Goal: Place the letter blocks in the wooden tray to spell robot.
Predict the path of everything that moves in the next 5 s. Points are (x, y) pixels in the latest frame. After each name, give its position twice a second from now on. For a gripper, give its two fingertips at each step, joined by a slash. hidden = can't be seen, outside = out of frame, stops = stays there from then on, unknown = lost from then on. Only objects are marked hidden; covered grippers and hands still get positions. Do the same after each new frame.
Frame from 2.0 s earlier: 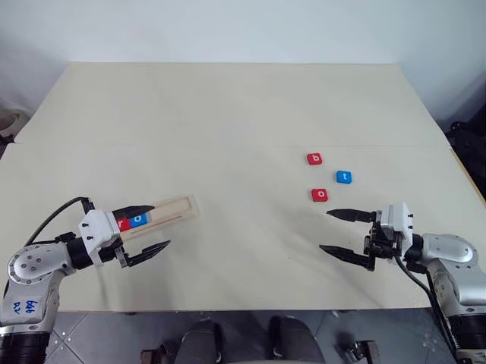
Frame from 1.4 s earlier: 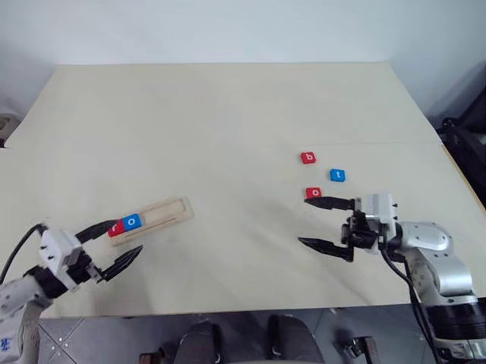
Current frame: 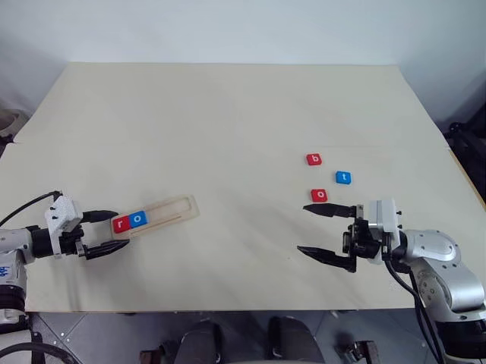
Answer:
wooden tray: (155, 217) (191, 220) (228, 223) (262, 224) (260, 226) (262, 225) (260, 225) (258, 225) (256, 225) stops
red r block: (121, 224) (159, 223) (197, 221) (232, 218) (231, 219) (233, 218) (232, 218) (229, 219) (227, 219) stops
blue o block: (137, 219) (175, 220) (213, 220) (248, 219) (246, 221) (249, 221) (247, 221) (245, 221) (243, 221) stops
left gripper: (119, 214)/(131, 240) (158, 212)/(165, 239) (197, 210)/(200, 238) (233, 208)/(233, 235) (228, 206)/(229, 237) (184, 194)/(192, 227) (188, 199)/(197, 234) (191, 202)/(200, 238) (195, 205)/(203, 241) (198, 206)/(206, 242) (199, 204)/(209, 241)
right gripper: (302, 208)/(297, 247) (327, 223)/(316, 260) (351, 238)/(336, 273) (375, 249)/(355, 283) (382, 252)/(361, 285) (371, 182)/(344, 202) (366, 171)/(336, 181) (363, 167)/(332, 177) (360, 163)/(329, 172) (339, 159)/(312, 170) (316, 156)/(296, 164)

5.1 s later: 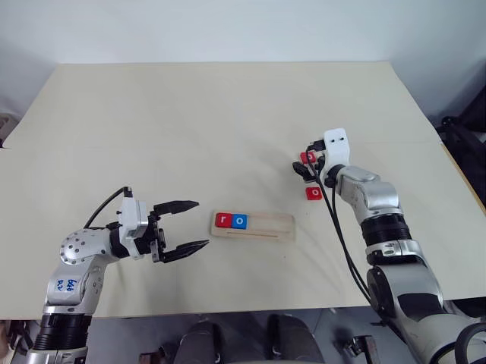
red b block: (308, 157) (305, 156) (314, 175) (326, 201) (337, 222) (339, 223) (339, 223) (338, 222) (322, 217) (273, 215) (260, 217)
left gripper: (200, 203)/(210, 241) (201, 202)/(211, 240) (206, 201)/(215, 238) (211, 200)/(218, 235) (213, 200)/(219, 235) (206, 206)/(212, 244) (210, 212)/(214, 253) (214, 213)/(219, 256) (211, 208)/(217, 250) (206, 210)/(213, 250) (204, 211)/(213, 249)
right gripper: (311, 155)/(293, 163) (310, 155)/(300, 160) (325, 173)/(309, 181) (344, 199)/(321, 208) (364, 220)/(339, 234) (378, 221)/(367, 251) (354, 210)/(351, 239) (336, 208)/(337, 231) (320, 209)/(319, 225) (271, 207)/(269, 223) (257, 209)/(256, 224)

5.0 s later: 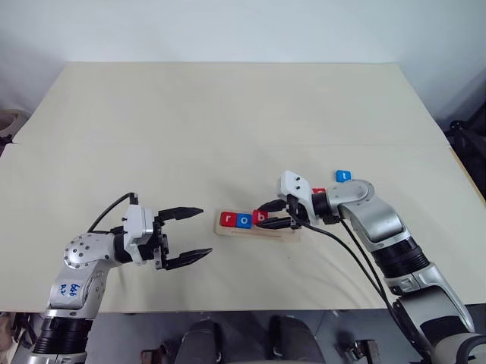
red o block: (319, 195) hidden (322, 196) (320, 195) (319, 195) (319, 195) (317, 195) (314, 196) (313, 196) (320, 207) (328, 220)
left gripper: (204, 211)/(213, 249) (203, 210)/(213, 247) (205, 199)/(214, 234) (210, 196)/(217, 230) (211, 199)/(218, 234) (210, 202)/(218, 238) (210, 200)/(219, 237) (207, 202)/(216, 238) (208, 201)/(216, 238) (214, 201)/(221, 237) (219, 200)/(225, 237)
right gripper: (257, 209)/(256, 224) (271, 198)/(268, 226) (366, 199)/(343, 222) (385, 217)/(357, 236) (370, 198)/(343, 214) (354, 182)/(329, 197) (342, 173)/(320, 195) (330, 187)/(303, 196) (320, 192)/(305, 199) (327, 206)/(314, 212) (337, 216)/(321, 224)

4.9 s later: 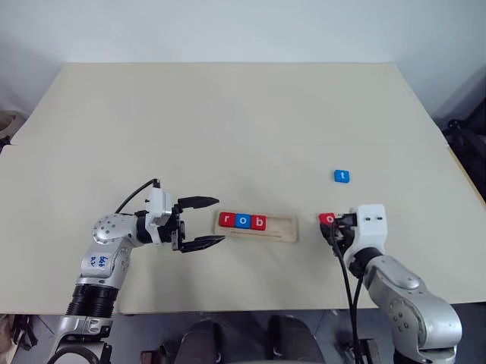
red o block: (327, 220) (330, 221) (327, 220) (326, 220) (315, 216) (286, 217) (277, 222) stops
left gripper: (219, 200)/(226, 237) (215, 201)/(222, 237) (211, 206)/(219, 243) stops
right gripper: (335, 219)/(321, 224) (347, 202)/(322, 221) (349, 206)/(341, 236) (331, 207)/(331, 231) (318, 208)/(319, 225) (289, 210)/(289, 225) (281, 211)/(280, 236) (299, 205)/(296, 236) (304, 215)/(301, 230) (290, 222)/(290, 224) (292, 221)/(290, 226)

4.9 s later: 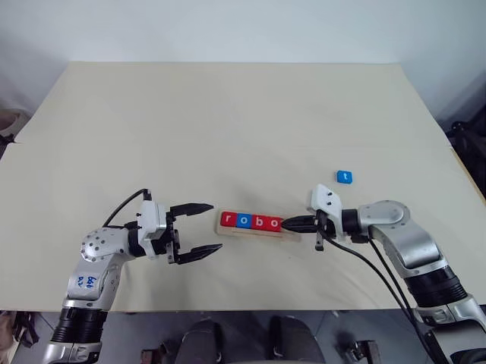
blue t block: (344, 177) (346, 177) (343, 177) (344, 177) (343, 179) (340, 197) (327, 224) (324, 229) (325, 229) (313, 227) (299, 224)
left gripper: (214, 206)/(223, 245) (215, 203)/(224, 240) (218, 199)/(225, 235) (219, 200)/(227, 237) (219, 200)/(228, 238) (220, 202)/(228, 239) (218, 206)/(226, 243) (217, 204)/(224, 242) (221, 211)/(226, 252) stops
right gripper: (281, 223)/(281, 225) (339, 214)/(324, 230) (363, 210)/(336, 226) (353, 179)/(327, 189) (349, 175)/(333, 179) (348, 190)/(330, 195) (340, 215)/(311, 220) (341, 213)/(327, 239) (328, 214)/(325, 239) (313, 215)/(312, 236) (298, 215)/(297, 233)

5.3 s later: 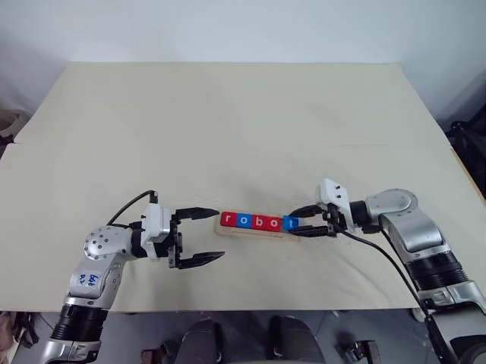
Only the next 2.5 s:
right gripper: (289, 215)/(289, 231) (292, 218)/(292, 230) (296, 223)/(296, 225) (295, 222)/(295, 225) (297, 223)/(297, 226) (293, 226)/(293, 228)

